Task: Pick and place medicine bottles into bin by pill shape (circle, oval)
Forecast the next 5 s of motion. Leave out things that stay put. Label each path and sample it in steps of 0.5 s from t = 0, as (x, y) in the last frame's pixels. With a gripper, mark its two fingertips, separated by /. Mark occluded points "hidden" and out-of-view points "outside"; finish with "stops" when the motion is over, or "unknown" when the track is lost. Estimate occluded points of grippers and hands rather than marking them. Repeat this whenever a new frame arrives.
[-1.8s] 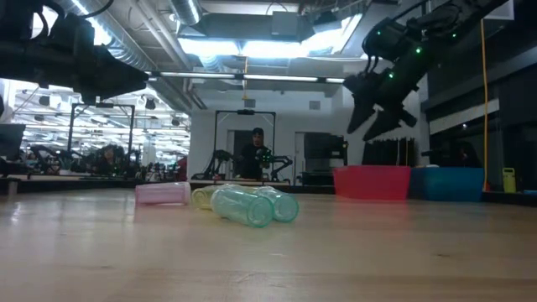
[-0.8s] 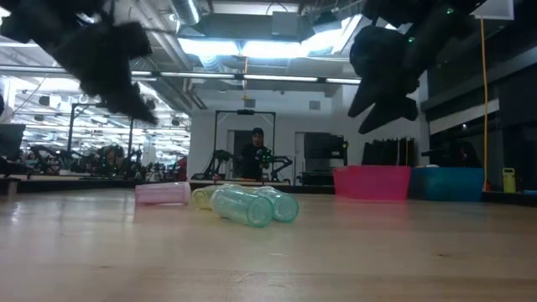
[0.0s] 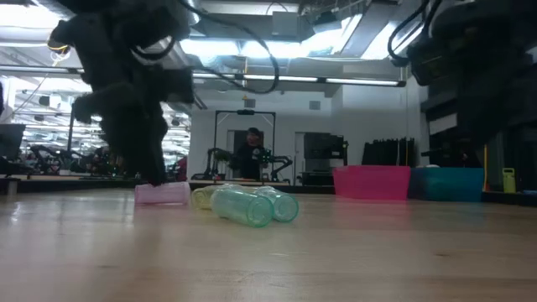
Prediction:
pink medicine bottle: (163, 194) (162, 194) (246, 138) (316, 105) (347, 123) (358, 136) hidden hidden hidden hidden hidden
robot's left gripper: (162, 183)/(158, 185) (158, 203)/(155, 206) (236, 146)/(239, 146) (326, 110)/(329, 110) (354, 131)/(358, 130) (358, 144)/(361, 144) (360, 143)/(365, 142) (346, 139)/(352, 136) (273, 100)/(269, 97) (206, 112)/(197, 101) (166, 121)/(154, 111)
robot's right gripper: (464, 135)/(475, 152) (472, 132)/(480, 150) (471, 132)/(479, 149) (488, 126)/(495, 147) (535, 118)/outside outside outside outside outside outside outside

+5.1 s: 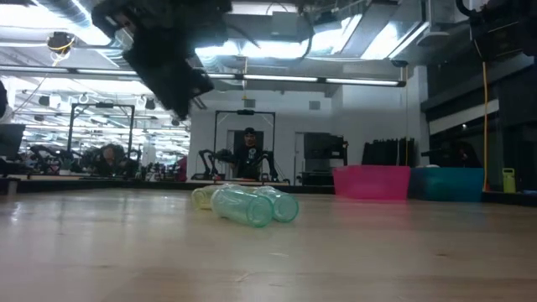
yellow medicine bottle: (244, 195) (244, 195) (244, 195) (246, 195) (274, 177) (329, 126) (359, 130) hidden hidden hidden hidden
robot's left gripper: (183, 118)/(170, 109) (258, 133)/(249, 129) (249, 186)/(240, 186) (241, 200)/(232, 202) (257, 182)/(251, 183) (326, 108)/(328, 109) (354, 123)/(357, 124) (357, 131)/(360, 133) (348, 134)/(353, 135) (302, 113)/(302, 112) (233, 85)/(226, 76)

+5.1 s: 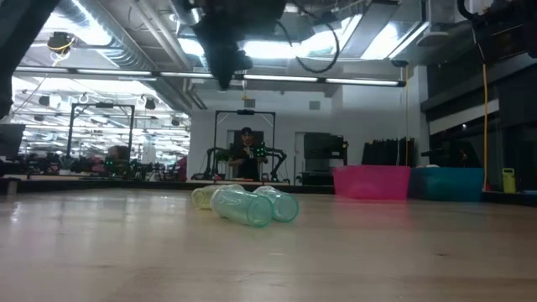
yellow medicine bottle: (216, 197) (216, 197) (216, 197) (216, 197) (217, 197) (226, 197) (320, 101) (359, 96) (372, 110) (370, 114) hidden
robot's left gripper: (222, 88)/(214, 78) (170, 138)/(159, 131) (183, 173)/(171, 172) (208, 189)/(195, 190) (211, 209)/(196, 212) (217, 208)/(207, 210) (324, 108)/(325, 108) (361, 103)/(364, 103) (368, 124)/(372, 124) (366, 124)/(370, 124) (363, 126)/(369, 125)

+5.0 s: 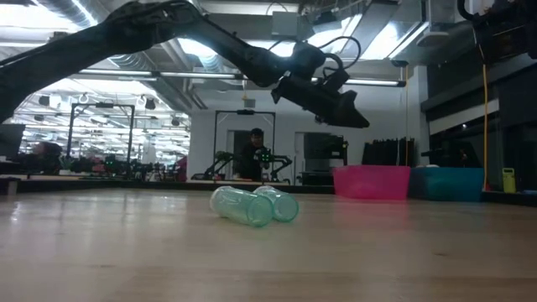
green medicine bottle: (242, 206) (242, 206) (242, 206) (242, 206) (242, 206) (242, 206) (276, 204) (311, 201) (346, 199) stops
teal medicine bottle: (276, 204) (276, 204) (276, 204) (276, 204) (276, 204) (276, 204) (310, 202) (343, 200) (377, 199) stops
robot's left gripper: (363, 126)/(369, 125) (346, 114)/(352, 110) (261, 121)/(255, 113) (211, 114)/(198, 102) (105, 139)/(79, 123) (155, 175)/(114, 158) (235, 219)/(211, 211) (320, 202)/(309, 202) (319, 165)/(315, 167) (236, 96)/(230, 92) (192, 77)/(185, 72)
robot's right gripper: outside outside outside outside (531, 119)/outside (531, 116)/outside outside outside outside (450, 117)/(468, 136) (394, 167)/(424, 178)

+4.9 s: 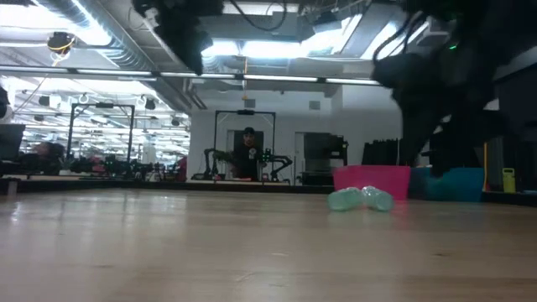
teal medicine bottle: (377, 199) (377, 199) (389, 198) (391, 193) (391, 127) (379, 127) hidden hidden hidden hidden hidden
robot's left gripper: (199, 74)/(193, 69) (182, 81)/(174, 78) (185, 78)/(178, 76) (185, 79)/(178, 76) (185, 79)/(178, 75) (185, 78)/(179, 75) (182, 96)/(175, 93) (186, 95)/(180, 92) stops
robot's right gripper: (407, 164)/(436, 176) (366, 190)/(396, 195) (372, 207)/(398, 205) (377, 207)/(390, 205) (380, 133)/(389, 130) (367, 135)/(375, 133) (367, 142)/(380, 140) (347, 124)/(360, 129) (335, 124)/(332, 132) (361, 193)/(341, 191) (359, 211)/(349, 208)

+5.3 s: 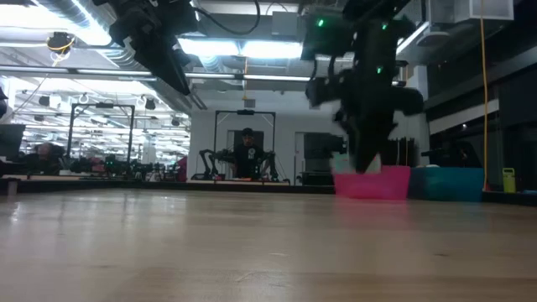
green medicine bottle: (355, 164) (357, 112) (362, 131) hidden hidden hidden hidden hidden hidden hidden hidden
robot's left gripper: (187, 94)/(182, 91) (188, 93)/(183, 90) (194, 90)/(189, 87) (194, 90)/(189, 87) (192, 91)/(187, 88) (158, 86)/(153, 82) (159, 70)/(155, 64) (155, 84)/(151, 78) (148, 94)/(143, 88) stops
robot's right gripper: (357, 177)/(353, 177) (356, 106)/(361, 103) (359, 141)/(366, 139) (345, 144)/(355, 143) (342, 126)/(353, 127) (393, 76)/(400, 83) (404, 56)/(403, 72) (406, 55)/(404, 72) (406, 56)/(404, 72) (411, 55)/(405, 69) (409, 87)/(400, 99)

